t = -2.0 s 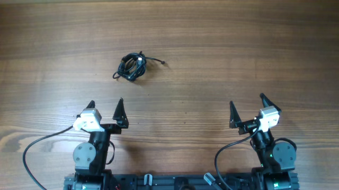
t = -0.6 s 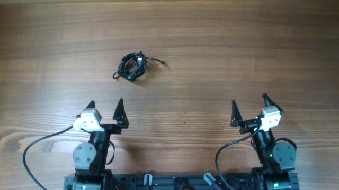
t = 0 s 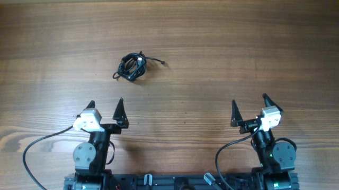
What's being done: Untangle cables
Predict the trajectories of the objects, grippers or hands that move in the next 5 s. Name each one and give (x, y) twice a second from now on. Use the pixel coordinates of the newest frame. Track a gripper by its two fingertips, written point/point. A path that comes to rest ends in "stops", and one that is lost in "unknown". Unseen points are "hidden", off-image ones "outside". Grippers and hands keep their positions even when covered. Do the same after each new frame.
robot's left gripper: (93, 101)/(119, 100) (93, 101)/(119, 100) (93, 101)/(119, 100) (93, 101)/(119, 100) (93, 101)/(119, 100) (93, 101)/(119, 100) (93, 101)/(119, 100) (93, 101)/(119, 100) (93, 101)/(119, 100) (93, 101)/(119, 100) (101, 100)/(127, 102)

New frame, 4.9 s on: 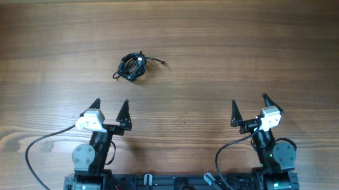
tangled black cable bundle: (133, 66) (133, 66) (133, 66) (140, 69) (145, 83) stops
robot's left gripper: (98, 99)/(124, 101) (96, 103)/(123, 103) (127, 75)/(138, 70) (138, 71)/(138, 71) (140, 90)/(141, 90) (133, 95)/(157, 86) (135, 94)/(159, 86) (135, 93)/(159, 85) (135, 93)/(158, 82) (135, 91)/(158, 80) (142, 84)/(142, 84)
robot's right gripper: (234, 101)/(262, 95) (234, 101)/(263, 95) (234, 101)/(263, 95) (234, 101)/(263, 95) (234, 101)/(263, 95) (234, 101)/(263, 95) (234, 101)/(263, 95) (234, 101)/(263, 95) (234, 101)/(263, 95) (234, 101)/(263, 95) (229, 103)/(256, 94)

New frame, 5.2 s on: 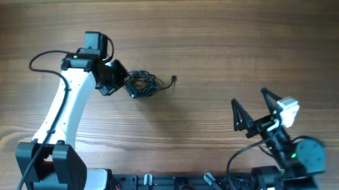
tangled black cable bundle: (143, 84) (143, 84) (142, 83) (145, 89) (152, 99) (153, 100) (154, 100) (154, 100) (155, 100) (156, 99) (158, 98)
robot's left gripper: (125, 82)/(125, 82) (123, 87)/(129, 81) (122, 88)/(129, 81) (135, 91)/(135, 91) (145, 111)/(145, 111) (140, 94)/(151, 88) (142, 97)/(151, 92) (142, 97)/(152, 92) (143, 98)/(152, 92) stops
robot's right gripper: (234, 100)/(261, 89) (197, 88)/(211, 86) (165, 87)/(181, 80) (164, 86)/(178, 80) (171, 92)/(179, 89) (160, 103)/(165, 100) (156, 104)/(162, 100) (158, 106)/(163, 104) (163, 107)/(168, 105) (169, 103)/(174, 100) (168, 102)/(176, 98)

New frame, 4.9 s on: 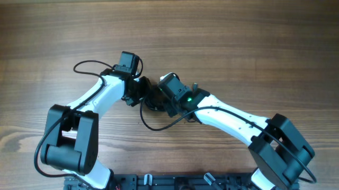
tangled black cable bundle: (157, 98) (158, 97) (159, 97) (160, 97) (159, 95) (159, 94) (159, 94) (160, 93) (162, 93) (163, 94) (163, 95)
robot's right gripper: (169, 102)/(175, 98) (167, 98)/(175, 93) (171, 94)/(174, 92) (173, 95)/(173, 95) (167, 100)/(173, 95) (166, 97)/(173, 91) (170, 91)/(173, 87) (169, 90)/(173, 85) (173, 90)/(173, 89) (165, 82)/(165, 82) (169, 92)/(174, 92)

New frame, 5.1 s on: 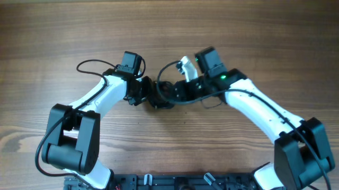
tangled black cable bundle: (163, 95) (162, 96) (160, 96) (160, 97) (161, 94) (161, 92) (161, 92) (161, 92) (161, 93) (159, 92) (158, 84)
robot's left gripper: (146, 98)/(156, 93) (146, 98)/(157, 92) (146, 98)/(157, 92) (146, 98)/(157, 92) (146, 98)/(157, 92) (146, 98)/(157, 93) (146, 98)/(157, 93) (146, 98)/(157, 93) (146, 98)/(157, 92) (147, 98)/(157, 93) (154, 89)/(155, 88)
robot's right gripper: (168, 96)/(174, 94) (170, 98)/(177, 94) (165, 101)/(171, 97) (164, 105)/(170, 102) (171, 100)/(177, 97) (168, 96)/(174, 91) (169, 90)/(174, 86) (173, 89)/(175, 87) (174, 89)/(175, 87) (170, 87)/(170, 87) (154, 75)/(154, 75)

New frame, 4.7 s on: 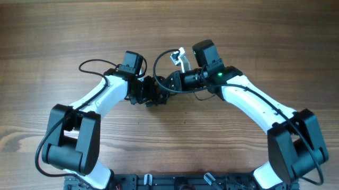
tangled black cable bundle: (158, 91) (158, 79) (159, 92) (161, 97) (159, 97) (159, 96) (161, 95) (164, 94) (165, 92) (166, 91) (166, 81)
robot's left gripper: (151, 97)/(157, 94) (154, 83)/(155, 83) (144, 99)/(145, 98) (144, 101)/(158, 94) (139, 92)/(146, 88) (150, 97)/(151, 96) (150, 97)/(152, 96) (150, 96)/(153, 95) (150, 96)/(153, 95) (148, 98)/(157, 93) (151, 98)/(162, 92)
robot's right gripper: (160, 86)/(160, 86) (158, 68)/(158, 68) (174, 70)/(174, 70) (171, 79)/(171, 79) (168, 100)/(173, 99) (164, 104)/(170, 101) (168, 95)/(175, 93) (171, 94)/(177, 91) (177, 91)/(182, 88) (181, 93)/(181, 93) (167, 80)/(168, 79)

